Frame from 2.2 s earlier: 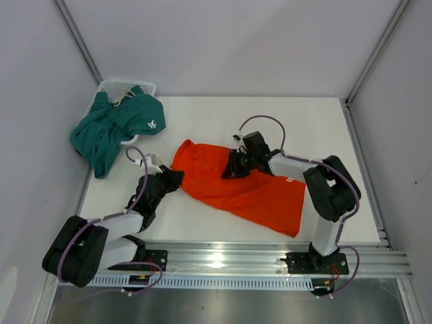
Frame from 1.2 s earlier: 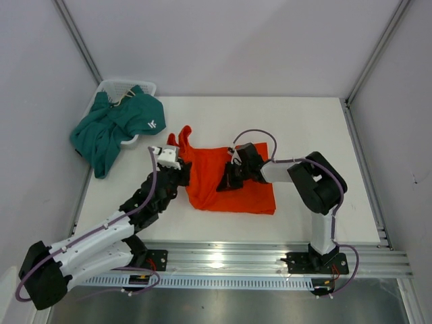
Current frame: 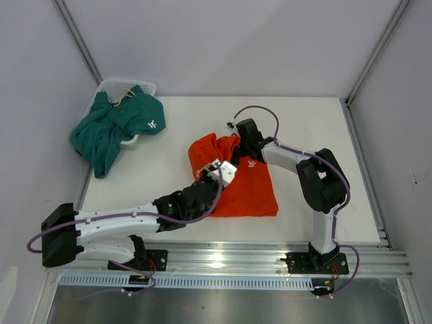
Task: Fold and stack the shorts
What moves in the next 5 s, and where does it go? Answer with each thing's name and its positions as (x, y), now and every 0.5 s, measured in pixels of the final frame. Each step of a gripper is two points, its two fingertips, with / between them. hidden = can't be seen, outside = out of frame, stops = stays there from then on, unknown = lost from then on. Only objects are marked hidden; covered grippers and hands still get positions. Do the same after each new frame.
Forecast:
orange shorts: (234, 179) (244, 181) (244, 183) (241, 183) (223, 180) (213, 183) (213, 186) (214, 185) (216, 187) (218, 188) (219, 188)
robot's left gripper: (219, 168)/(223, 171) (233, 173)/(237, 176) (239, 178)/(242, 181) (242, 183)/(245, 186) (222, 174)/(226, 176) (210, 169)/(214, 172) (214, 176)/(218, 179) (220, 183)/(223, 185) (227, 189)/(230, 192) (221, 173)/(241, 189) (199, 167)/(220, 173)
robot's right gripper: (213, 165)/(213, 165) (229, 162)/(229, 163) (251, 165)/(256, 168) (270, 173)/(274, 175) (251, 183)/(252, 184) (232, 181)/(237, 182) (240, 177)/(242, 177) (237, 178)/(237, 178) (237, 177)/(237, 177) (237, 173)/(241, 175) (236, 169)/(245, 175)

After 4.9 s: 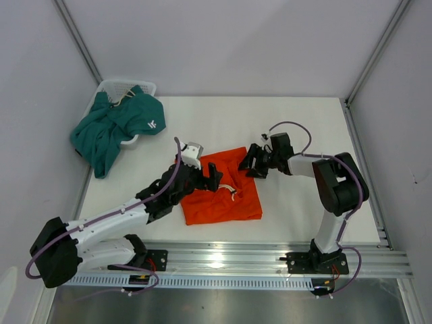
robot's left gripper: (200, 166)/(221, 173) (197, 172)/(217, 175) (198, 167)/(217, 169) (198, 155)/(215, 160) (209, 161)/(221, 168) (216, 165)/(216, 165) (218, 158)/(219, 158) (219, 162)/(220, 163) (220, 161)/(220, 161) (220, 160)/(220, 160) (232, 158)/(233, 159)
robot's right gripper: (236, 169)/(245, 175) (234, 172)/(240, 179) (228, 174)/(236, 179) (236, 181)/(238, 181) (236, 179)/(237, 179) (236, 179)/(236, 179) (234, 177)/(235, 177) (231, 176)/(236, 178) (233, 173)/(239, 176) (233, 172)/(238, 177) (231, 176)/(237, 179)

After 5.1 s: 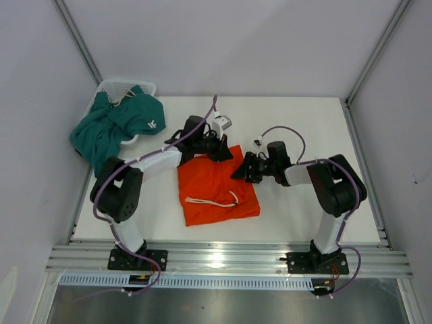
orange shorts: (217, 187) (217, 187) (218, 188) (219, 188) (219, 188) (224, 184) (230, 178) (234, 175) (234, 175) (235, 175) (238, 174)
robot's left gripper: (232, 157)/(232, 157) (215, 152)/(224, 158) (218, 163)/(223, 166) (226, 168)/(226, 168) (227, 166)/(231, 169) (224, 153)/(234, 159) (218, 154)/(230, 159) (218, 160)/(230, 165) (217, 159)/(229, 164) (219, 156)/(231, 160) (220, 148)/(233, 153)
robot's right gripper: (231, 177)/(238, 179) (229, 178)/(236, 180) (229, 177)/(236, 179) (229, 179)/(234, 180) (232, 178)/(232, 178) (235, 169)/(235, 169) (246, 169)/(246, 169) (247, 163)/(258, 167) (253, 168)/(257, 169) (249, 183)/(249, 183) (256, 181)/(256, 181)

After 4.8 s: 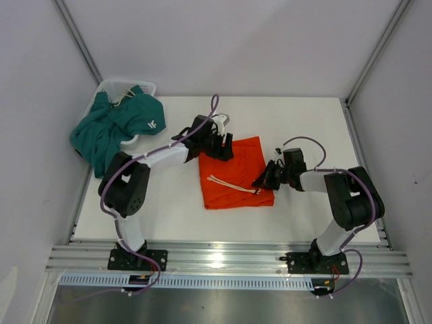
orange shorts: (236, 174) (242, 172) (246, 171) (246, 171) (253, 169) (255, 169) (255, 169) (261, 169) (287, 179) (322, 194) (337, 198)
robot's left gripper: (220, 152)/(233, 157) (212, 137)/(226, 142) (206, 141)/(221, 145) (206, 143)/(221, 147) (206, 146)/(221, 150) (224, 143)/(237, 150) (223, 151)/(235, 156) (232, 156)/(232, 156) (254, 185)/(254, 185) (290, 201)/(290, 201) (308, 205)/(308, 205)
robot's right gripper: (253, 184)/(253, 184) (259, 166)/(273, 171) (250, 188)/(268, 200) (249, 190)/(262, 202) (271, 190)/(271, 190) (277, 189)/(277, 189) (278, 188)/(278, 188) (282, 186)/(282, 186) (318, 178)/(318, 178) (356, 190)/(356, 190) (371, 197)/(371, 197)

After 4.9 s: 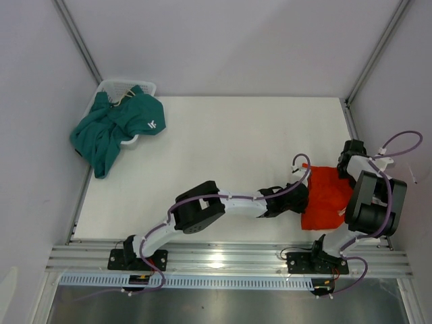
orange shorts: (336, 198) (343, 201) stops
teal shorts: (115, 126) (115, 126) (115, 126) (115, 126) (115, 126) (115, 126) (115, 126) (115, 125) (119, 120) (147, 126) (197, 155)
robot's left gripper: (307, 204)/(307, 204) (308, 208)/(316, 211) (287, 198)/(308, 206) (233, 159)/(255, 161) (154, 136)/(174, 126) (140, 118)/(158, 105) (137, 119)/(152, 105) (139, 116)/(140, 115) (121, 81)/(121, 81) (158, 48)/(158, 48) (202, 70)/(202, 70)
robot's right gripper: (370, 197)/(370, 197) (367, 187)/(376, 195) (358, 156)/(376, 173) (311, 133)/(333, 143) (264, 156)/(284, 158) (249, 165)/(270, 164) (247, 167)/(267, 166) (248, 167)/(268, 166) (248, 168)/(269, 167) (251, 167)/(272, 166) (256, 165)/(276, 165)

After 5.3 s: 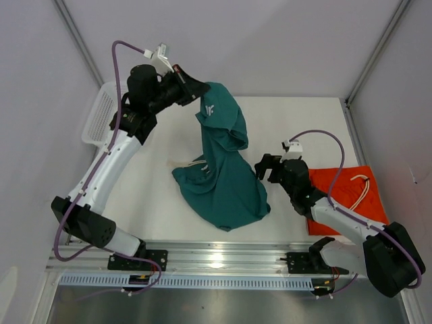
teal shorts: (222, 170) (221, 173) (220, 176) (219, 180) (220, 181) (224, 185) (226, 191) (227, 197) stops
robot's left gripper: (209, 86)/(209, 86) (199, 98)/(199, 98) (208, 120)/(208, 120) (206, 116)/(206, 116) (211, 121)/(212, 121) (193, 123)/(210, 115) (199, 128)/(215, 122) (227, 135)/(240, 132) (233, 142)/(245, 141) (237, 144)/(244, 143) (237, 134)/(237, 134)
robot's right gripper: (256, 165)/(277, 165) (242, 171)/(260, 165) (214, 152)/(232, 140) (211, 160)/(225, 153) (215, 159)/(215, 159) (257, 190)/(257, 190) (265, 237)/(265, 237) (273, 251)/(273, 251) (271, 249)/(271, 249) (270, 248)/(270, 248) (267, 241)/(267, 241)

